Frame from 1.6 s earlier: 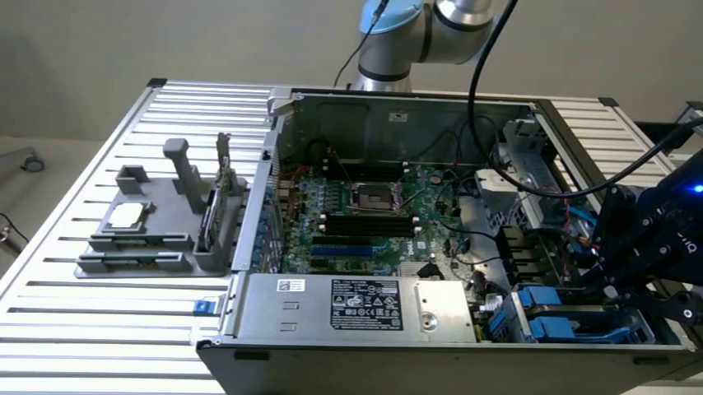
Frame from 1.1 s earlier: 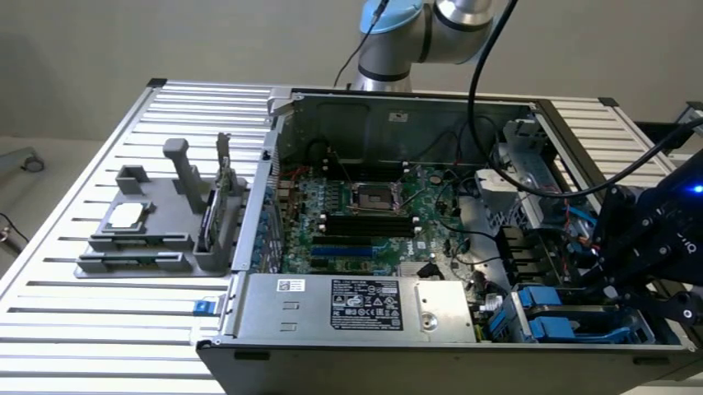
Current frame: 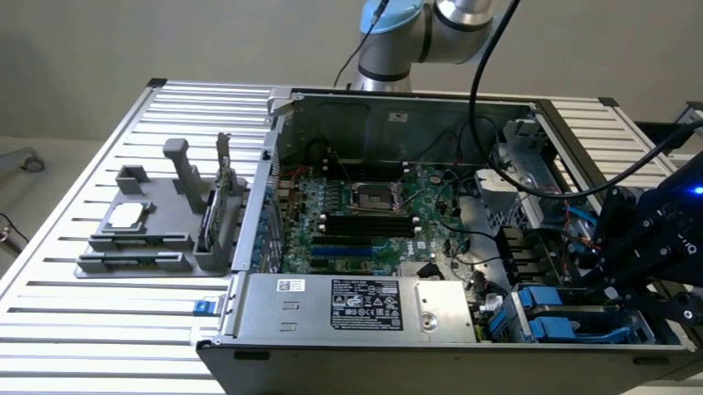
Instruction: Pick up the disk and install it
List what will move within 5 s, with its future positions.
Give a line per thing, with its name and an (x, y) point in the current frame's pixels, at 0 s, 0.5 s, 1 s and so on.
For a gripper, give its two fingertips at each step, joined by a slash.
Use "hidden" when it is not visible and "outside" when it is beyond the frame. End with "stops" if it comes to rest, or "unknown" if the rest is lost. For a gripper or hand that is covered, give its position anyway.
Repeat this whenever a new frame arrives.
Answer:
gripper: (587, 296)/(585, 290) (589, 296)/(586, 290) (588, 297)/(586, 290) (588, 298)/(585, 291) (588, 298)/(585, 291) (591, 305)/(582, 283) (596, 306)/(583, 275) (599, 302)/(585, 270) (603, 297)/(588, 265) (607, 292)/(592, 260) (610, 288)/(594, 256)

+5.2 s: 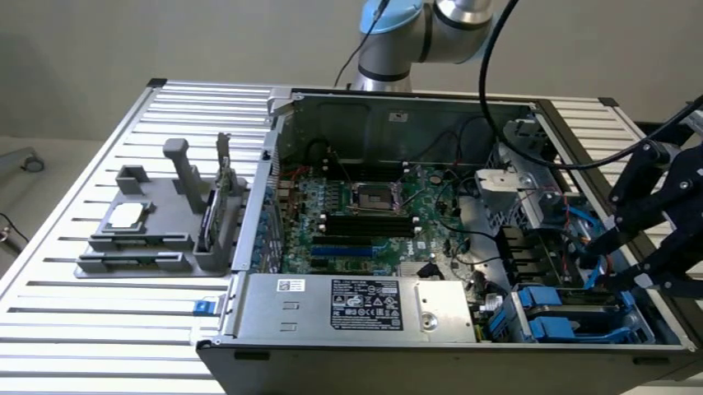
gripper: (609, 288)/(594, 255) (600, 289)/(586, 256) (584, 292)/(570, 259) (582, 293)/(568, 259) (582, 293)/(568, 259) (582, 293)/(568, 259) (581, 285)/(567, 252) (584, 274)/(570, 243) (596, 282)/(580, 251) (589, 278)/(573, 248) (586, 274)/(571, 244)

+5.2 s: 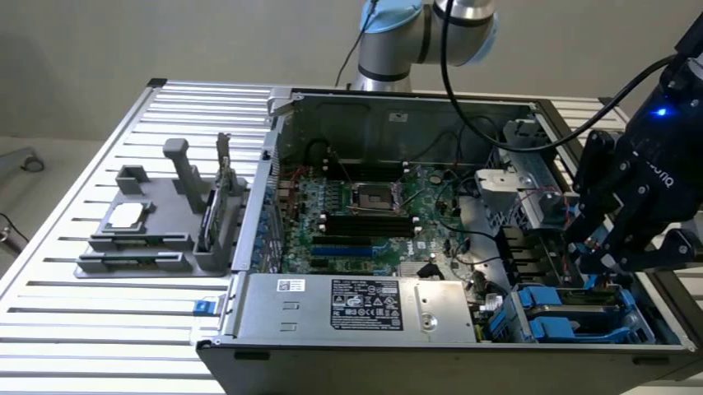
gripper: (586, 273)/(571, 243) (585, 272)/(570, 243) (586, 274)/(571, 245) (586, 275)/(571, 246) (586, 275)/(571, 247) (585, 274)/(572, 250) (580, 266)/(577, 260) (579, 268)/(576, 263) (577, 271)/(574, 265) stops

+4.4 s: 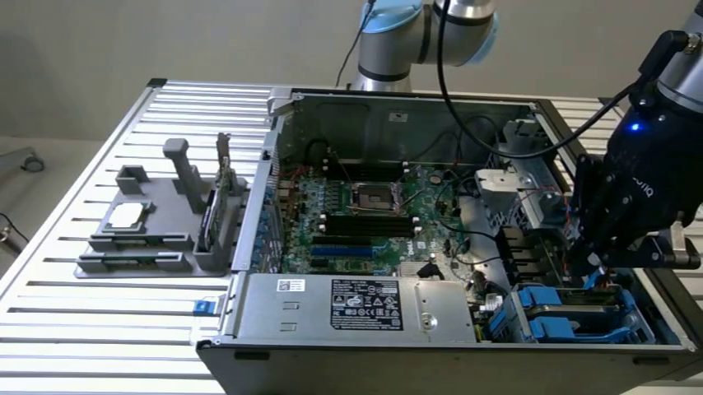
gripper: (576, 272)/(573, 266) (575, 273)/(572, 268) (575, 276)/(572, 271) (576, 279)/(573, 273) (577, 282)/(574, 276) (577, 285)/(574, 279) (577, 288)/(574, 282) (576, 290)/(573, 284) stops

